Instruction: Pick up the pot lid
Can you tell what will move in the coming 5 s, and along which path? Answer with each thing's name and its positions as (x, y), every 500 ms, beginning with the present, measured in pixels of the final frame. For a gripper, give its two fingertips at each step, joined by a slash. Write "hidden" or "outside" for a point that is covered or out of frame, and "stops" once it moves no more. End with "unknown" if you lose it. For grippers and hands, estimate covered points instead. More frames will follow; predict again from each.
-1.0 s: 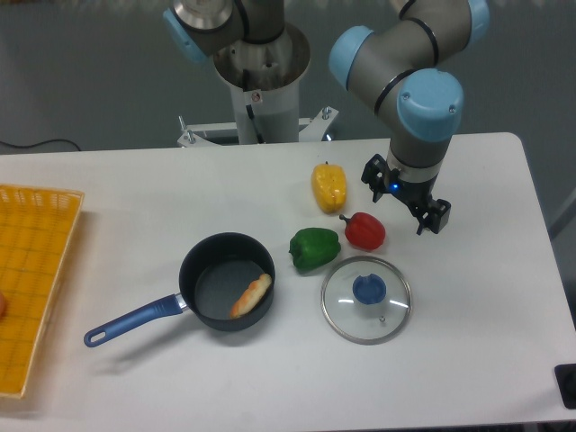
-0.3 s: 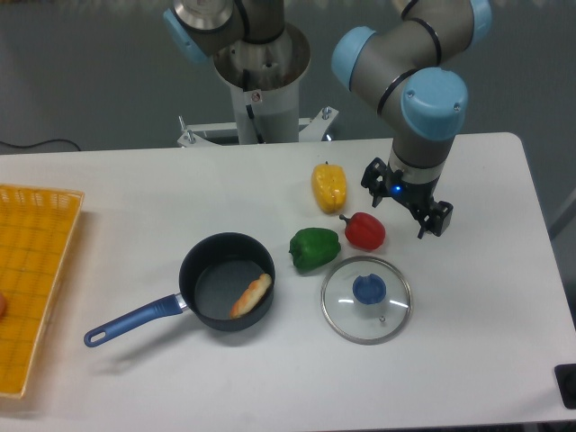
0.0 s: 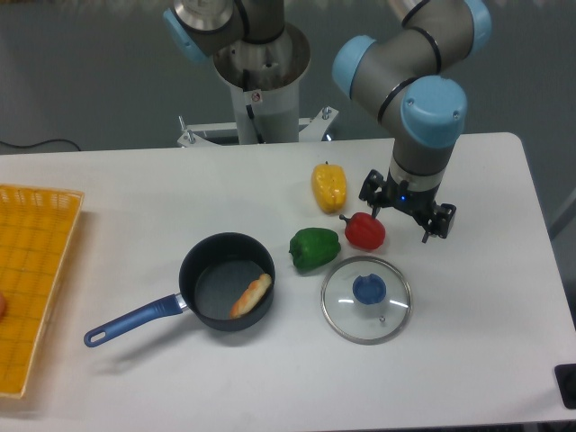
gripper: (423, 239)/(376, 217) (416, 259)/(366, 253) (410, 268)/(361, 271) (400, 275)/(354, 284) (395, 278)/(349, 289) (396, 281)/(351, 293) (392, 284)/(348, 296) (390, 286)/(347, 297) (388, 287)/(347, 297) (385, 288)/(348, 297) (382, 289)/(350, 297)

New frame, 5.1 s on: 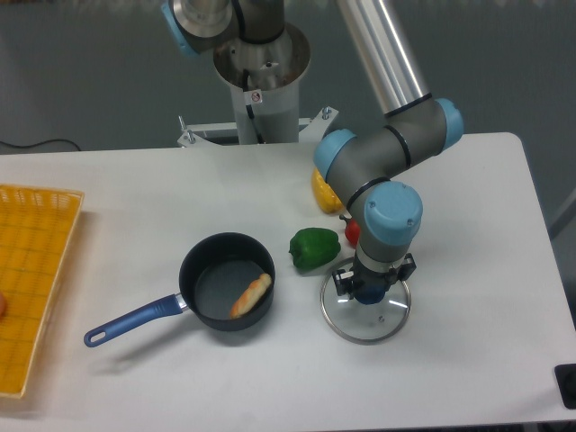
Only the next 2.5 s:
glass pot lid with blue knob: (365, 300) (365, 300) (368, 297) (368, 291) (365, 275) (361, 261)
gripper: (381, 289)/(351, 297) (379, 290)/(353, 296) (382, 288)/(356, 295) (384, 282)/(357, 288) (377, 270)/(348, 270) (375, 251)/(348, 244)

